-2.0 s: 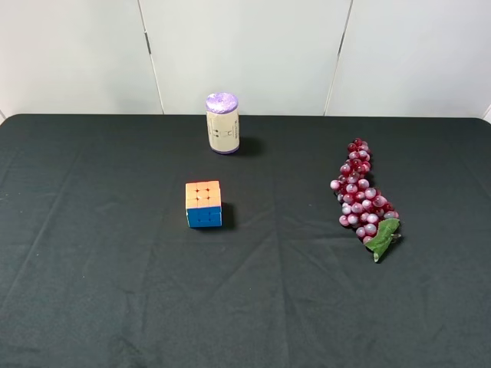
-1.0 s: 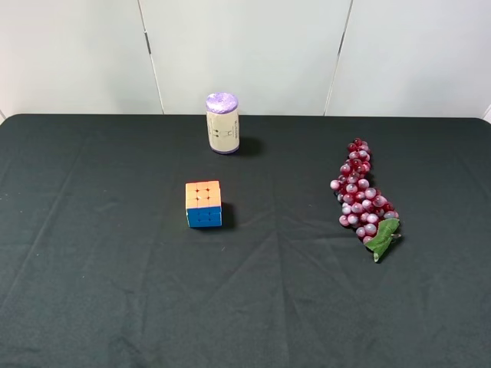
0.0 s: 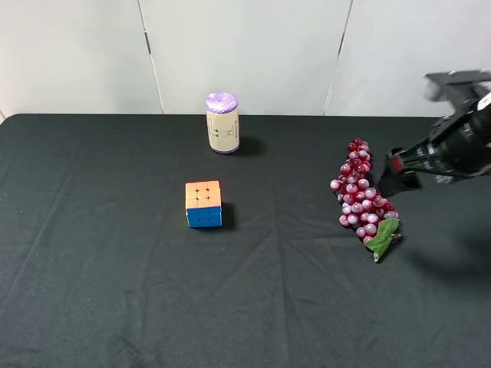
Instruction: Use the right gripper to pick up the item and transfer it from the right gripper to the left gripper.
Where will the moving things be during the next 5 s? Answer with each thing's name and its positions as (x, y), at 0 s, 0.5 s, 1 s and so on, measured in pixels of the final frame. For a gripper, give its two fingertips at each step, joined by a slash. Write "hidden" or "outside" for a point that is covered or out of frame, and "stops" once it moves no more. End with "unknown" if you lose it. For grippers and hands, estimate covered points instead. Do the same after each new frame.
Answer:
bunch of red grapes with leaf: (364, 199) (364, 199) (364, 199) (365, 190) (369, 168) (373, 146) (384, 101) (369, 75) (310, 86) (285, 105) (286, 106)
right gripper: (382, 197)/(377, 187) (361, 212)/(368, 195) (356, 230)/(369, 207) (365, 229)/(372, 213) (378, 195)/(381, 179) (391, 162)/(389, 146) (412, 109)/(408, 94) (403, 83)/(398, 69) (349, 93)/(340, 76) (316, 114)/(307, 97) (317, 114)/(308, 97)

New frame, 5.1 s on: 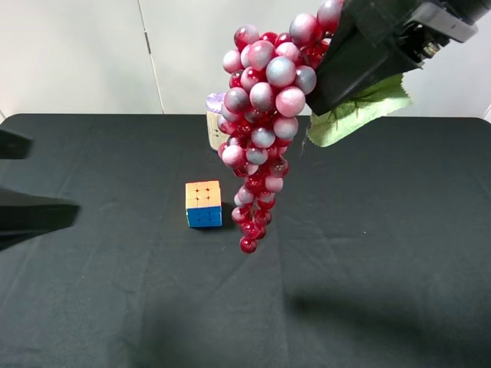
bunch of red grapes with leaf: (286, 107) (287, 105) (288, 104) (296, 109) (308, 117) (320, 126) (265, 115) (156, 99) (120, 89) stops
left gripper: (78, 212)/(32, 146) (170, 206)/(126, 140) (262, 199)/(220, 133) (297, 190)/(261, 134) (294, 180)/(269, 140) (291, 171)/(276, 146) (247, 127)/(234, 106) (141, 112)/(131, 91) (107, 103)/(98, 83) stops
right gripper: (317, 114)/(308, 97) (314, 115)/(305, 98) (312, 116)/(302, 98) (313, 118)/(302, 100) (316, 121)/(304, 102) (319, 124)/(306, 105) (330, 101)/(316, 81) (339, 114)/(327, 97) (408, 203)/(395, 187) outside outside

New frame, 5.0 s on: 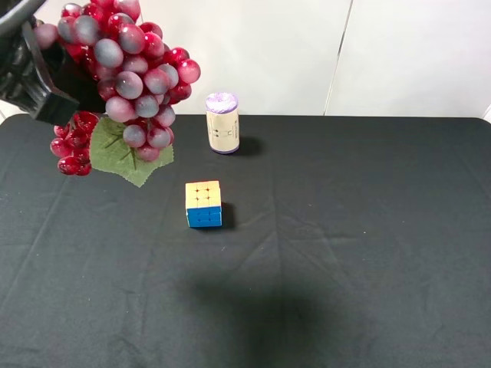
bunch of red grapes with leaf: (120, 90) (120, 90) (111, 116) (108, 136) (113, 140) (128, 159) (130, 163) stops
left gripper: (107, 105)/(98, 84) (107, 106)/(98, 85) (105, 125)/(94, 106) (104, 142)/(91, 127) (105, 150)/(93, 139) (121, 170)/(108, 160) (132, 175)/(85, 157) (90, 123)/(20, 105) outside outside outside

